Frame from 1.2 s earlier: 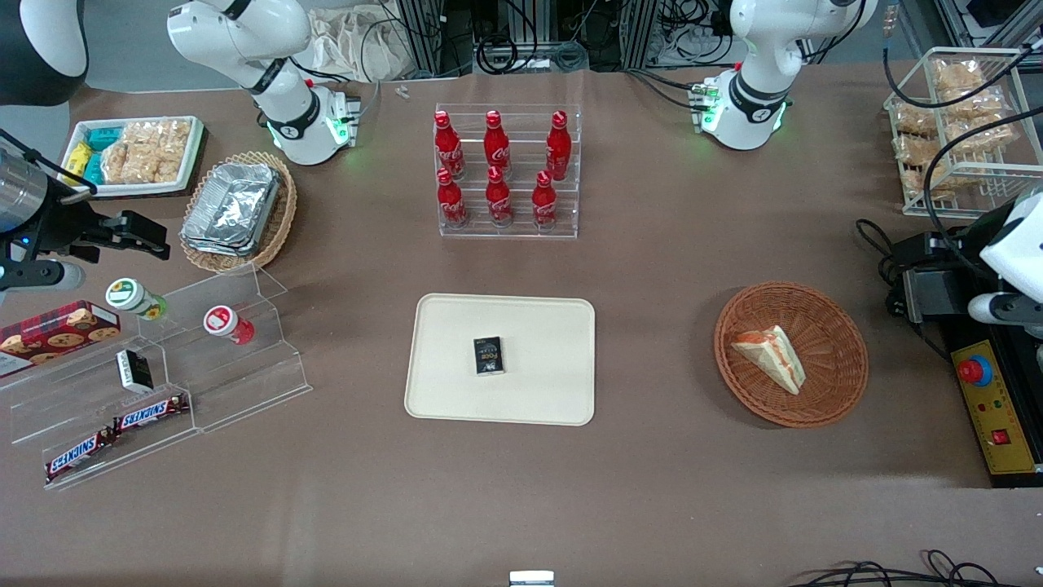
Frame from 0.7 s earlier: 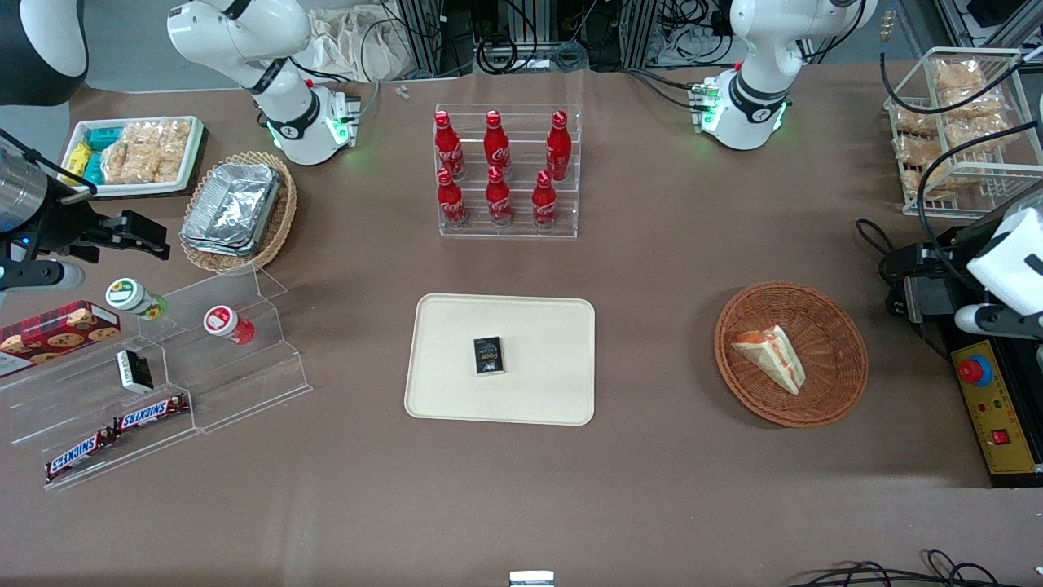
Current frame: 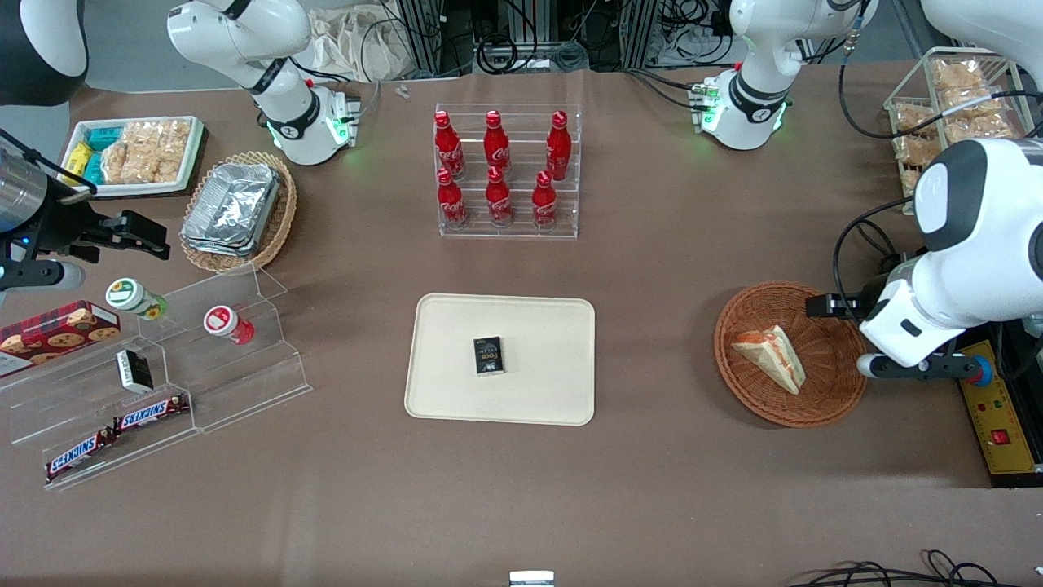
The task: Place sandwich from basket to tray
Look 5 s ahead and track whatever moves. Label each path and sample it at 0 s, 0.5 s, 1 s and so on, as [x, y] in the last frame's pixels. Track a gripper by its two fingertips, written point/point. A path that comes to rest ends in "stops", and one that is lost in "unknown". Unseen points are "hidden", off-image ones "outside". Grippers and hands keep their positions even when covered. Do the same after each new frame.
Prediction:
wrapped triangular sandwich: [772, 357] [772, 357] [772, 357] [772, 357] [772, 357] [772, 356] [774, 349] [777, 336] [779, 324] [741, 327] [662, 346]
gripper: [813, 320]/[871, 319] [790, 348]/[839, 337] [776, 366]/[816, 343] [767, 365]/[804, 342] [766, 369]/[800, 344] [766, 364]/[794, 342] [780, 357]/[790, 348] [815, 337]/[823, 332] [814, 312]/[823, 310] [740, 305]/[749, 305] [653, 329]/[661, 330]

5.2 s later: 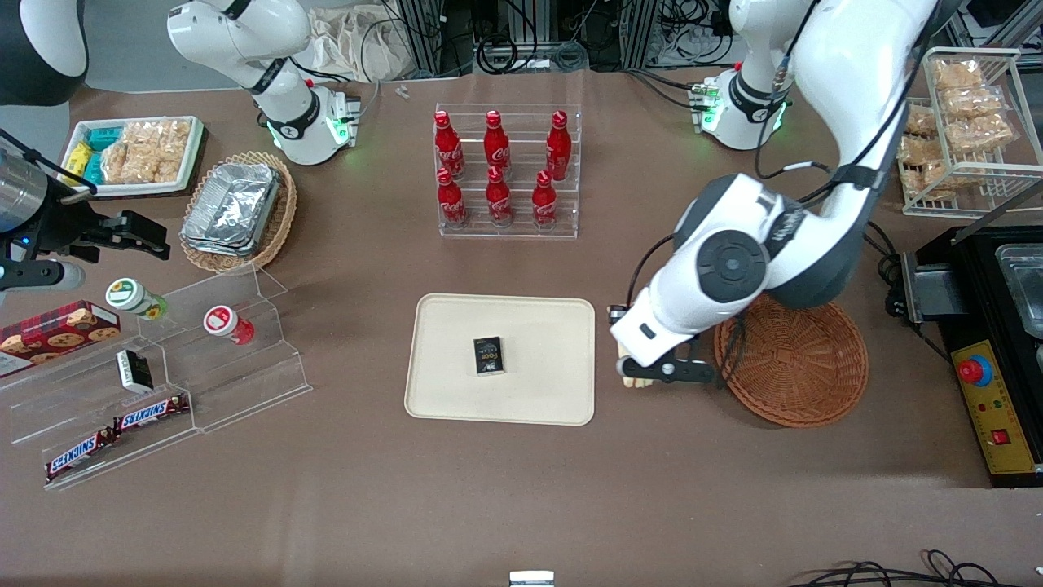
wrapped triangular sandwich: [637, 352] hidden hidden hidden hidden [572, 357] stops
gripper: [632, 332]/[641, 333] [596, 347]/[604, 348] [577, 351]/[584, 352] [571, 351]/[584, 353] [562, 349]/[605, 354] [634, 336]/[688, 339] [766, 314]/[829, 313] [827, 302]/[893, 296] [837, 299]/[902, 292] [854, 295]/[919, 286] [874, 282]/[939, 278]

